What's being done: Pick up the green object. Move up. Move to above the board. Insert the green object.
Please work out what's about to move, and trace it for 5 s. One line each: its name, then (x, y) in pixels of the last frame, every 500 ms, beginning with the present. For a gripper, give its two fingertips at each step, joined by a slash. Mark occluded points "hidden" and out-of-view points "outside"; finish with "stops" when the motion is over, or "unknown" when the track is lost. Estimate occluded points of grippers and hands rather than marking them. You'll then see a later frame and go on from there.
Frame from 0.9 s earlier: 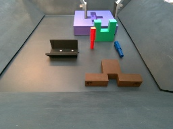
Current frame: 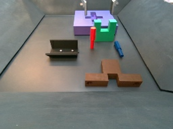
green U-shaped block: (105, 31) (105, 31) (105, 31) (105, 31) (104, 30) (104, 29) (104, 26) (105, 17) (105, 8) hidden hidden
robot gripper: (86, 15)/(112, 15) (86, 17)/(109, 15) (87, 18)/(107, 16) (88, 24)/(106, 22) (94, 28)/(101, 27) (93, 27)/(101, 26) (93, 24)/(100, 23) (93, 15)/(101, 14) (93, 6)/(102, 6) outside outside

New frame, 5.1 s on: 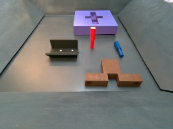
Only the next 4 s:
green U-shaped block: hidden hidden hidden hidden (95, 6) (94, 7) (94, 8) (95, 9) (95, 10)
robot gripper: outside outside outside outside (85, 4)/(92, 4) (84, 6)/(91, 5) (85, 6)/(92, 6) (85, 7)/(92, 7) (85, 8)/(92, 8)

